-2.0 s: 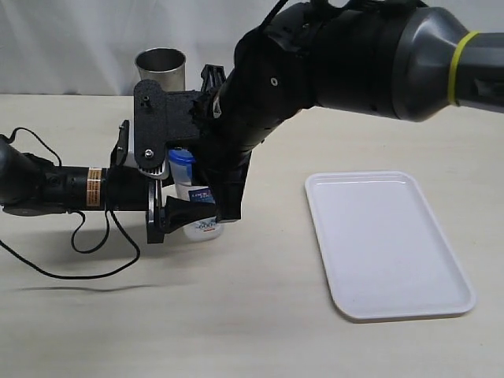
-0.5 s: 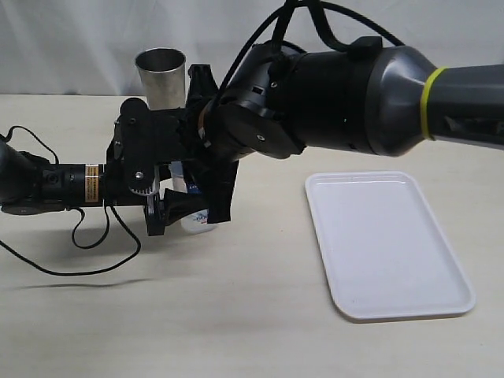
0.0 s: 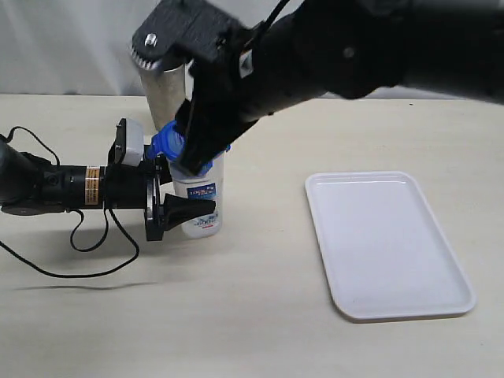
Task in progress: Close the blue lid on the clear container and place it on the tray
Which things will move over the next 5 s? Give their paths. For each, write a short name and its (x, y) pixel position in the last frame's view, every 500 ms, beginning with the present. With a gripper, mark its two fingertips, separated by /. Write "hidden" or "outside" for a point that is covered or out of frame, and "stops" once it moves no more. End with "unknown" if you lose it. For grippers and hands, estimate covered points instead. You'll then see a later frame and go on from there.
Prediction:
clear plastic container: (198, 190) (198, 190) (199, 190) (204, 193) (209, 196) (209, 197) (208, 197) (207, 196) (206, 198) (204, 201) (211, 191)
blue lid: (191, 144) (191, 143) (192, 149) (201, 168) (212, 187) (211, 190) (210, 191) (208, 191) (207, 193) (206, 198) (212, 162)
robot's left gripper: (210, 173)/(217, 207) (211, 175)/(217, 209) (211, 175)/(217, 209) (216, 171)/(217, 217) (231, 179)/(229, 226) (231, 179)/(229, 226) (232, 182)/(229, 230) (231, 182)/(229, 230) (230, 182)/(228, 229) (229, 183)/(226, 232) (227, 174)/(231, 216)
robot's right gripper: (180, 125)/(202, 92) (224, 115)/(253, 117) (195, 144)/(221, 147) (228, 145)/(239, 120) (220, 122)/(227, 93) (208, 170)/(210, 139) (212, 182)/(216, 156) (210, 187)/(216, 164) (204, 189)/(212, 167) (204, 199)/(212, 178) (215, 127)/(230, 108)

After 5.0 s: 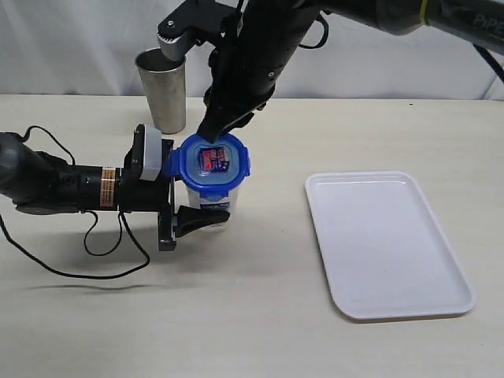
clear plastic container: (211, 191) (211, 189) (211, 188) (214, 184) (216, 181) (215, 184) (212, 186) (211, 185) (213, 184) (215, 183) (215, 180)
blue lid: (212, 162) (207, 152) (208, 148) (227, 140) (232, 137) (234, 141) (235, 145) (235, 144) (231, 141) (227, 138) (226, 137)
robot's left gripper: (227, 174)/(231, 216) (225, 172)/(232, 208) (224, 174)/(231, 209) (224, 171)/(231, 206) (226, 167)/(232, 203) (222, 173)/(229, 208) (220, 176)/(227, 211) (219, 174)/(227, 208) (218, 174)/(227, 208) (224, 171)/(230, 207) (226, 167)/(232, 205)
robot's right gripper: (215, 127)/(230, 108) (209, 137)/(220, 132) (237, 146)/(240, 144) (255, 140)/(258, 139) (253, 119)/(256, 118) (189, 124)/(217, 109) (196, 142)/(216, 131) (195, 147)/(214, 135) (196, 142)/(212, 127) (186, 79)/(211, 62) outside

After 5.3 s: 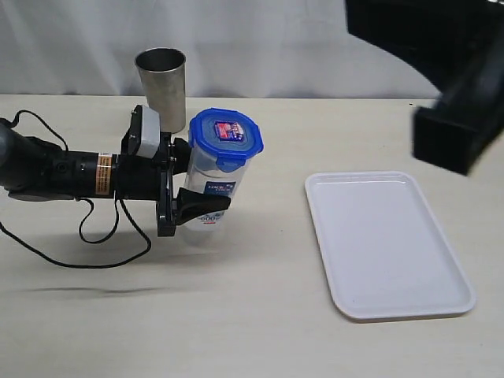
clear plastic container: (215, 179) (215, 176) (216, 173) (216, 171) (216, 171) (231, 167) (256, 161) (282, 155) (312, 152) (312, 138) (317, 136)
blue lid: (226, 136) (225, 133) (225, 129) (224, 127) (224, 127) (243, 125) (273, 121) (303, 117) (345, 146) (344, 158) (351, 167)
robot's left gripper: (226, 165)/(232, 203) (226, 163)/(232, 201) (225, 158)/(233, 194) (225, 158)/(233, 194) (225, 158)/(233, 194) (225, 158)/(233, 194) (230, 150)/(241, 184) (290, 142)/(302, 183) (333, 156)/(333, 202) (333, 112)/(312, 152) (323, 107)/(293, 140)

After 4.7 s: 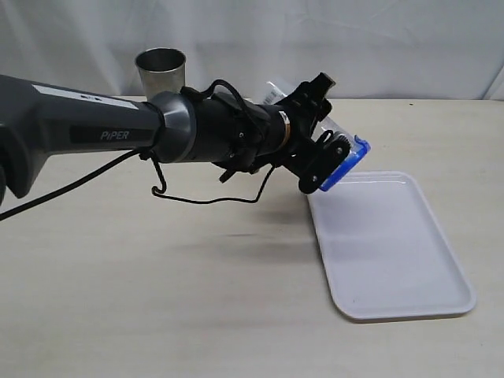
clear plastic container: (312, 133) (320, 138) (326, 143) (337, 145) (365, 170) (400, 148) (416, 163) (415, 183) (413, 180) (421, 189) (431, 220)
blue lid: (344, 163) (355, 170) (361, 177) (374, 183) (409, 205) (442, 146) (441, 121) (428, 134) (424, 132) (433, 141) (450, 174)
robot's left gripper: (324, 108)/(294, 142) (333, 112)/(302, 145) (339, 122)/(313, 160) (352, 115)/(312, 140) (387, 136)/(342, 157) (401, 139)/(404, 191) (420, 146)/(447, 184) (419, 161)/(446, 194) (410, 165)/(437, 193) (430, 171)/(453, 202) (440, 203)/(454, 242)

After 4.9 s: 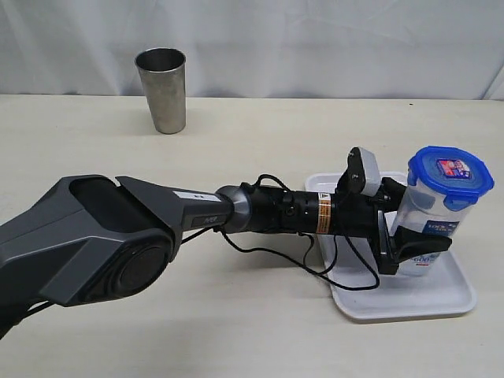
robot's left gripper: (440, 203)/(454, 242) (440, 203)/(454, 242) (439, 198)/(457, 248) (439, 200)/(455, 254) (417, 202)/(424, 254) (385, 184)/(390, 231) (348, 143)/(352, 178) (327, 84)/(337, 110) (226, 32)/(239, 44) (117, 25)/(133, 28) outside

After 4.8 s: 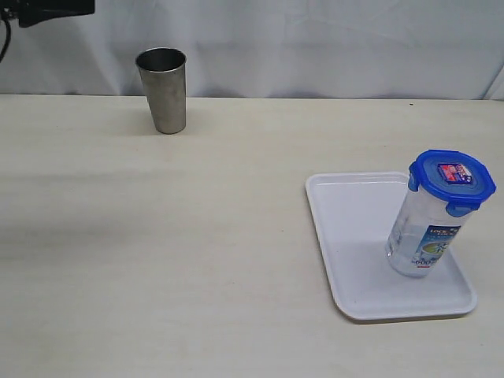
robot's left gripper: outside/(98, 0) outside outside outside outside outside outside outside outside outside outside

